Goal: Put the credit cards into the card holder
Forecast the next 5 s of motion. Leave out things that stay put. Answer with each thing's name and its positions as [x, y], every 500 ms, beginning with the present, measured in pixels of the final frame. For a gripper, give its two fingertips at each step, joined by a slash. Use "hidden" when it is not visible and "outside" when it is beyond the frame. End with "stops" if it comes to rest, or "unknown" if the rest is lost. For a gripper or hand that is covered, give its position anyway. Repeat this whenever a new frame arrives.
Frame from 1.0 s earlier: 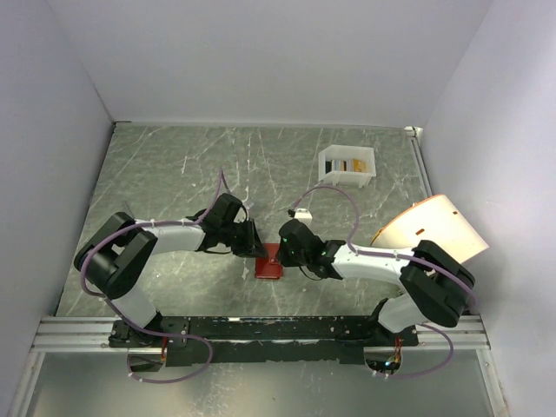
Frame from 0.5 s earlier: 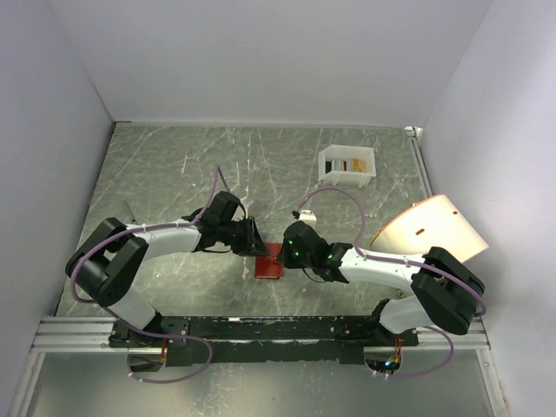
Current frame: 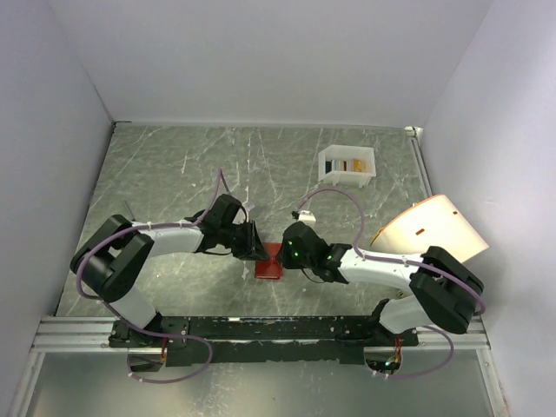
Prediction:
robot's left gripper: [266, 259]/[269, 258] [263, 262]/[266, 261] [263, 263]/[266, 262] [263, 263]/[266, 262] [263, 263]/[266, 262] [262, 263]/[265, 262] [263, 263]/[265, 262] [263, 263]/[265, 262] [263, 263]/[265, 262] [256, 253]/[261, 251] [231, 219]/[253, 217]
robot's right gripper: [276, 257]/[278, 257] [275, 259]/[277, 259] [274, 258]/[276, 258] [273, 257]/[275, 257] [272, 257]/[274, 257] [271, 257]/[272, 257] [272, 258]/[274, 258] [271, 259]/[273, 258] [272, 259]/[274, 259] [276, 263]/[281, 262] [264, 243]/[290, 237]

